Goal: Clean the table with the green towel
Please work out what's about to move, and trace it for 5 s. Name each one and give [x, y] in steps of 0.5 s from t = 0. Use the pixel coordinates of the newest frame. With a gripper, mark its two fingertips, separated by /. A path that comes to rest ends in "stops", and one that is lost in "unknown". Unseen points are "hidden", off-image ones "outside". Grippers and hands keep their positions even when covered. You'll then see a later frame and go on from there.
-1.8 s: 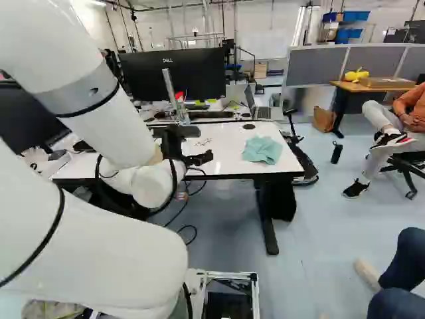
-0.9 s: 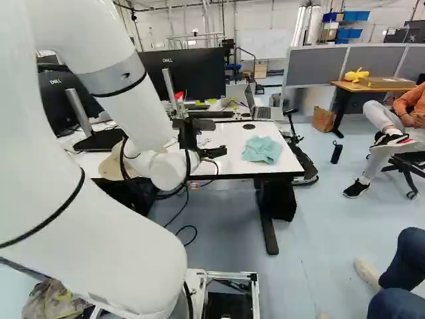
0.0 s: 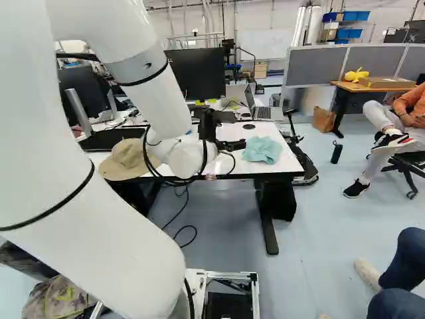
green towel: [262, 150] [262, 150] [262, 150] [262, 150] [262, 150] [262, 150] [262, 150] [262, 149] [261, 147] [257, 140] [249, 133]
robot's right gripper: [217, 138]/[245, 142] [228, 136]/[255, 140] [238, 135]/[265, 140] [247, 136]/[274, 142] [254, 139]/[280, 145] [253, 144]/[279, 150] [253, 145]/[278, 151] [258, 146]/[273, 150] [264, 147]/[268, 148] [262, 138]/[267, 139] [255, 131]/[259, 132]

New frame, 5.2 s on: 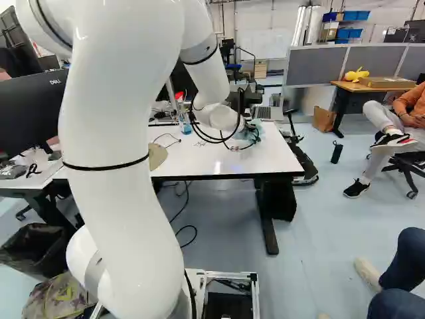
green towel: [245, 131] [232, 133] [224, 134] [216, 134] [209, 133] [207, 134] [207, 136] stops
robot's right gripper: [250, 130]/[255, 131] [240, 132]/[244, 133] [231, 132]/[235, 132] [223, 130]/[227, 130] [216, 127]/[220, 127] [213, 130]/[217, 130] [213, 132]/[217, 132] [212, 136]/[216, 136] stops

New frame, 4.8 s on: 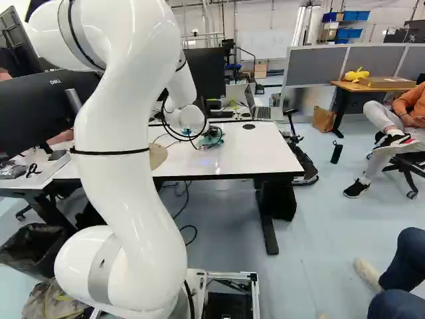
green towel: [207, 138] [202, 138] [198, 139] [196, 142] [197, 144] [204, 144] [208, 140] [202, 138] [196, 141] [194, 144] [200, 146]
robot's right gripper: [212, 137]/[216, 138] [208, 136]/[211, 136] [199, 138]/[203, 138] [195, 142]/[199, 142] [201, 144]/[205, 144] [210, 144]/[214, 144] [213, 140]/[217, 140] [207, 137]/[211, 137] [199, 139]/[203, 139] [196, 143]/[200, 143] [203, 145]/[207, 145]

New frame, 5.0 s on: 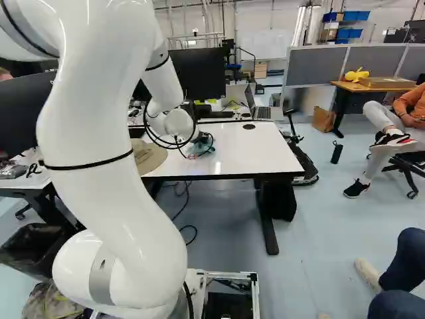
green towel: [200, 146] [204, 145] [204, 144] [201, 147] [199, 153] [198, 156] [209, 148] [209, 145] [209, 141] stops
robot's right gripper: [203, 145]/[207, 145] [209, 144]/[214, 144] [208, 141]/[212, 141] [202, 145]/[207, 145] [200, 152]/[204, 152] [199, 156]/[204, 156] [208, 146]/[213, 146] [210, 142]/[214, 142] stops

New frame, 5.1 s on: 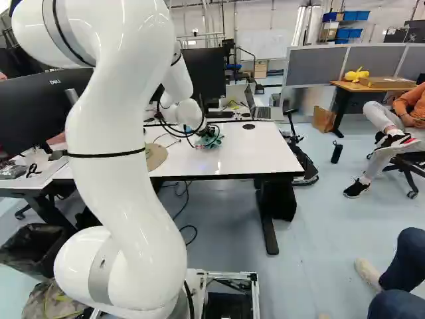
robot's right gripper: [210, 139]/[214, 140] [210, 141]/[214, 141] [210, 139]/[214, 139] [203, 139]/[207, 139] [201, 142]/[205, 142] [208, 144]/[213, 144] [217, 143]/[221, 143] [218, 139]/[222, 139] [211, 137]/[215, 137] [203, 137]/[207, 137] [196, 140]/[200, 140]

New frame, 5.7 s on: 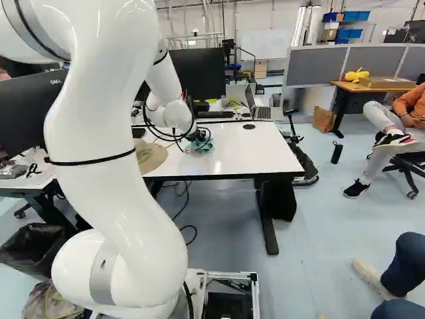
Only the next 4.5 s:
green towel: [199, 144] [205, 145] [207, 144] [206, 143] [203, 145] [203, 145] [209, 145] [220, 146] [230, 145] [240, 143]
robot's right gripper: [200, 145]/[205, 145] [208, 144]/[212, 145] [207, 141]/[212, 141] [205, 142]/[210, 143] [202, 143]/[207, 143] [203, 143]/[208, 143] [209, 143]/[214, 144] [219, 143]/[224, 144] [229, 142]/[234, 143] [240, 141]/[245, 141]

